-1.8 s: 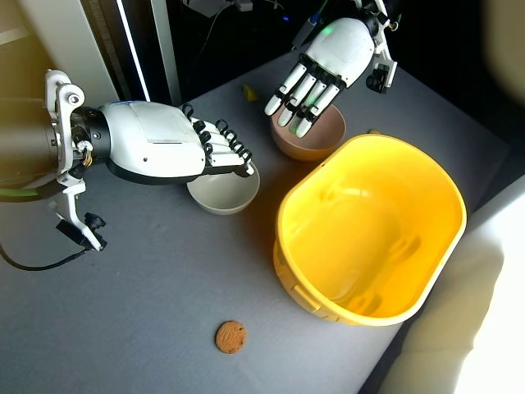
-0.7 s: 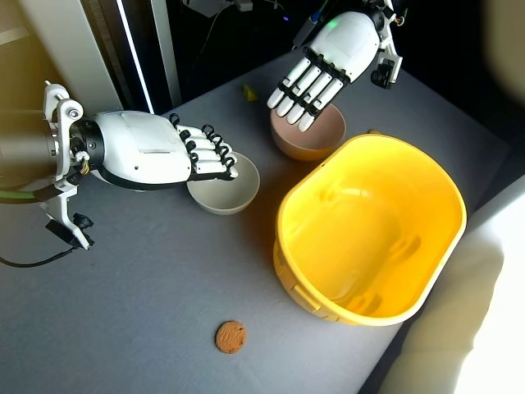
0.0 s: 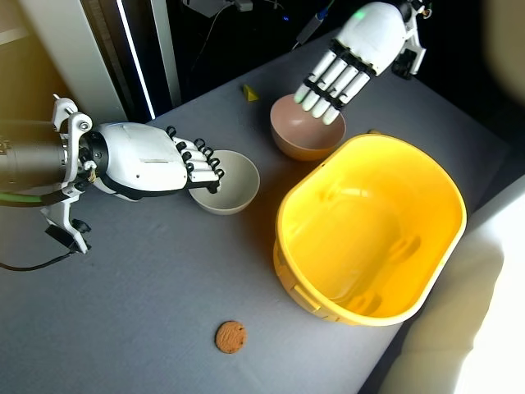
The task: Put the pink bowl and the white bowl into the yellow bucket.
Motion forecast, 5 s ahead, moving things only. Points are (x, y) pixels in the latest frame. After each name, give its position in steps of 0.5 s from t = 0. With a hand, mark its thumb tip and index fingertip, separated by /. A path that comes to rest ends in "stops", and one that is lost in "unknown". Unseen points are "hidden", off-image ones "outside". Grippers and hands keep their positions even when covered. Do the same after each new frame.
left robot hand: (170, 185)/(213, 190) (179, 191)/(220, 195) (187, 196)/(227, 200) (193, 200)/(232, 203) (193, 200)/(232, 204) (193, 200)/(232, 204) (193, 200)/(232, 204) (193, 200)/(232, 204) (193, 200)/(229, 205) (193, 202)/(212, 207) (195, 196)/(211, 201)
right robot hand: (322, 63)/(297, 100) (315, 69)/(289, 102) (309, 74)/(282, 103) (305, 82)/(277, 109) (311, 93)/(281, 122) (317, 98)/(287, 130) (317, 99)/(286, 131) (317, 99)/(287, 132) (317, 100)/(288, 133) (319, 99)/(298, 121) (320, 97)/(302, 117)

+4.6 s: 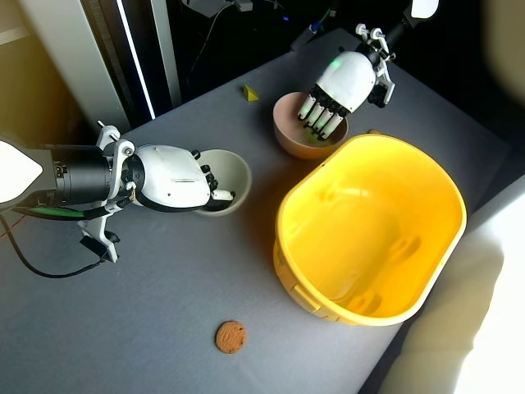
white bowl: (216, 182) (219, 180) (222, 178) (230, 174) (254, 168) (279, 161) (302, 160) (321, 183) (339, 206) (339, 216) (335, 224)
pink bowl: (310, 126) (309, 125) (309, 125) (310, 123) (316, 112) (323, 101) (333, 95) (355, 109) (377, 124) (383, 139) (386, 154)
left robot hand: (194, 202)/(208, 207) (196, 195)/(211, 199) (198, 188)/(214, 192) (203, 181)/(220, 183) (218, 176)/(236, 172) (234, 171)/(253, 160) (250, 172)/(270, 157) (268, 193)/(288, 188) (285, 214)/(307, 219) (286, 219)/(316, 228) (283, 219)/(322, 231)
right robot hand: (319, 98)/(301, 118) (321, 96)/(303, 116) (322, 94)/(304, 114) (325, 89)/(307, 109) (334, 76)/(319, 92) (343, 63)/(330, 76) (354, 55)/(343, 64) (374, 65)/(363, 75) (395, 76)/(384, 86) (397, 84)/(389, 98) (394, 91)/(390, 110)

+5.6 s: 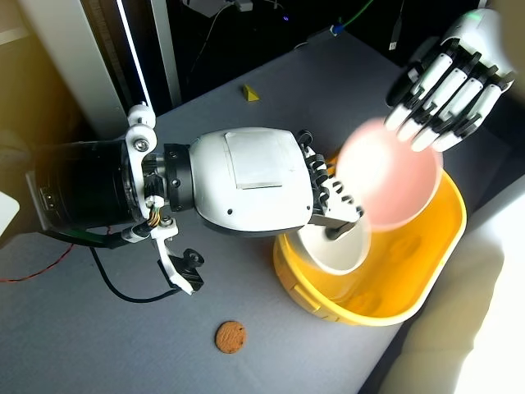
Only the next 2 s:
white bowl: (329, 234) (332, 263) (335, 270) stops
pink bowl: (389, 173) (379, 201) stops
left robot hand: (280, 219)/(330, 235) (278, 214)/(361, 214) (263, 189)/(346, 182) (229, 140)/(308, 129) (204, 123)/(276, 108)
right robot hand: (390, 100)/(390, 126) (352, 86)/(357, 115) (312, 70)/(295, 101) (297, 62)/(285, 89) (277, 50)/(260, 80)

